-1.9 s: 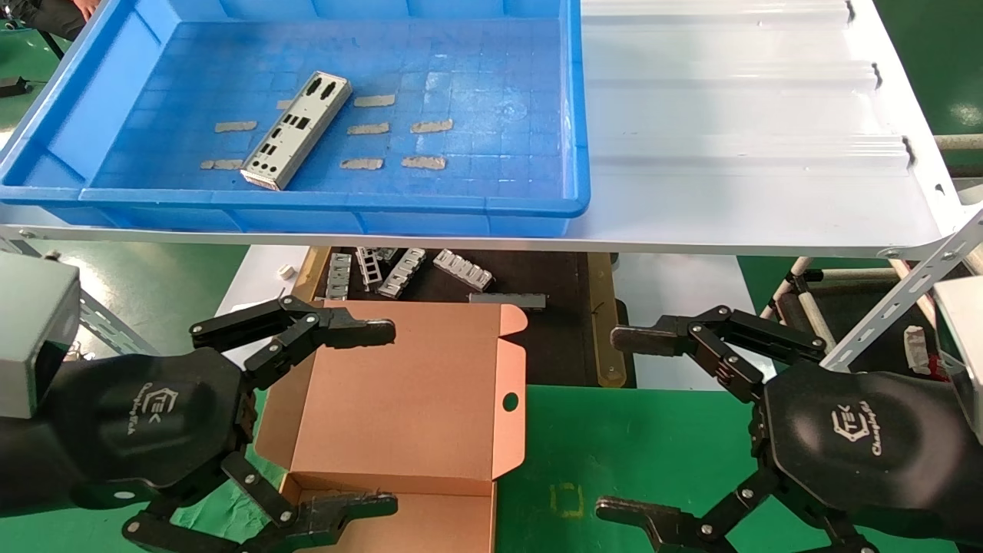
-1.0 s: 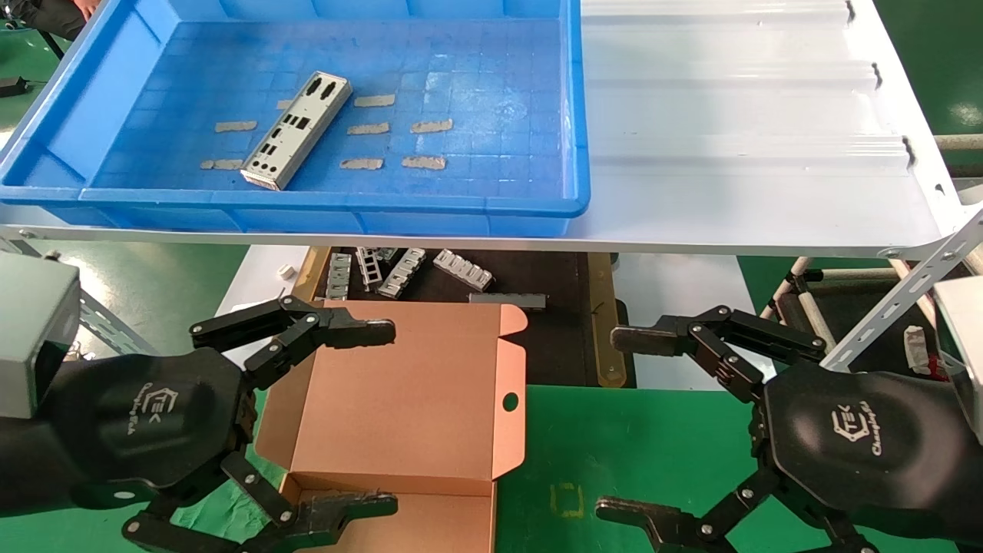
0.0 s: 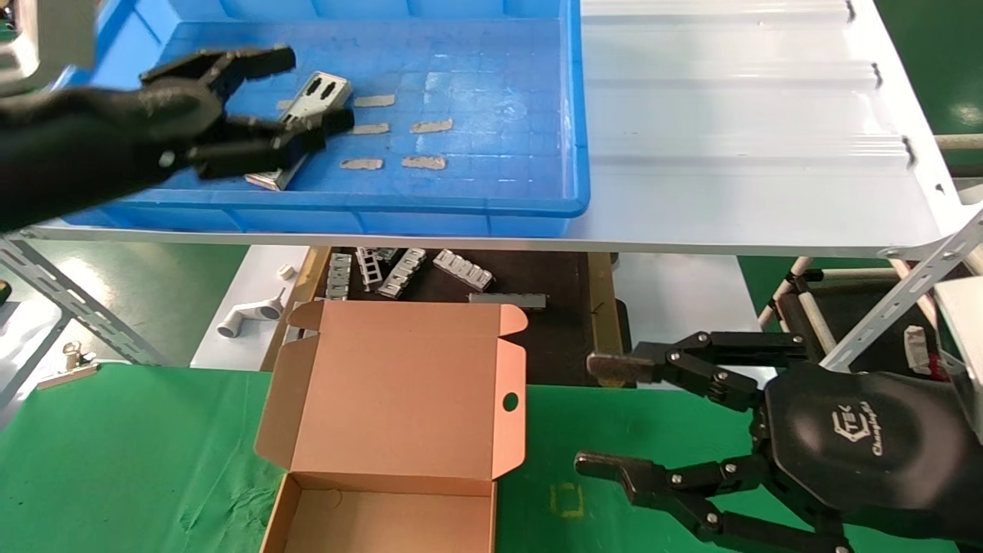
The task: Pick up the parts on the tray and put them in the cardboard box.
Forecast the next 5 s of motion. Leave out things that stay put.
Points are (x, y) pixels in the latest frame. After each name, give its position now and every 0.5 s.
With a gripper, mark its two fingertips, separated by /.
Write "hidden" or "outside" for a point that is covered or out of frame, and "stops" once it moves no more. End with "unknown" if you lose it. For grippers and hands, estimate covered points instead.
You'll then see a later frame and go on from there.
silver metal I/O shield plate: (296, 129) (296, 129) (296, 129) (296, 129) (296, 129) (284, 122) (280, 114) (280, 77) (276, 58) hidden hidden
robot's left gripper: (349, 128)/(304, 74) (335, 103)/(287, 61) (329, 106)/(280, 69) (330, 107)/(281, 74) (331, 108)/(290, 82) (318, 97)/(295, 83) (314, 85)/(295, 73) (316, 48)/(296, 34) (325, 37)/(307, 13) (370, 245)/(366, 201) (381, 536)/(390, 490)
robot's right gripper: (618, 507)/(624, 391) (608, 464)/(611, 422) (607, 448)/(608, 437) stops

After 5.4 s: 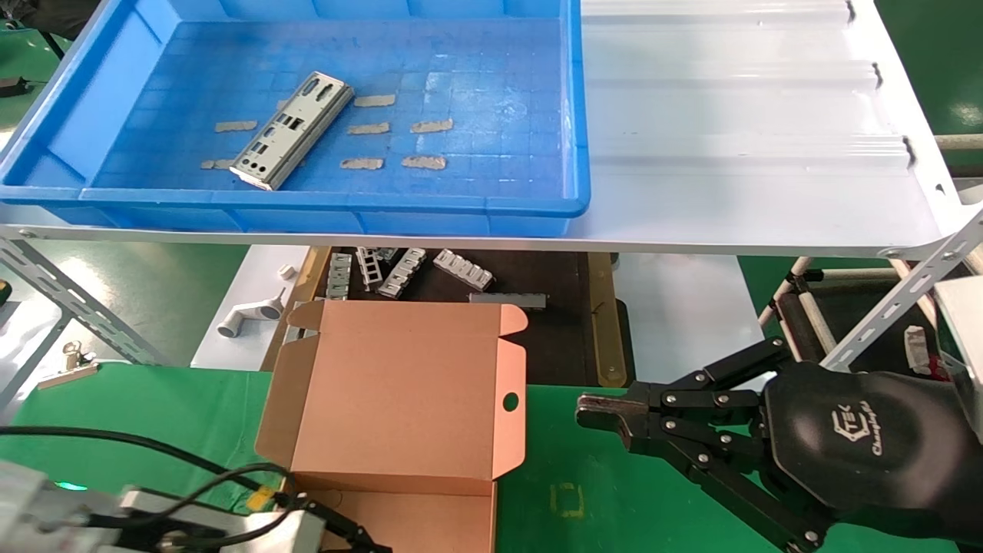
robot's left gripper: outside outside outside/(417, 546) outside/(420, 504) (409, 531)/(413, 440) (412, 507)/(412, 408) (415, 494)/(413, 388) (410, 484)/(408, 369) (397, 481)/(397, 352) (388, 483)/(390, 345) (389, 483)/(391, 346)
robot's right gripper: (607, 447)/(608, 438) (607, 447)/(608, 438) (607, 447)/(608, 438) (607, 447)/(608, 438) (607, 447)/(608, 438) (607, 448)/(608, 436) (608, 465)/(611, 421) (619, 510)/(625, 389) (635, 543)/(641, 370) (639, 550)/(645, 367) (639, 550)/(645, 367)

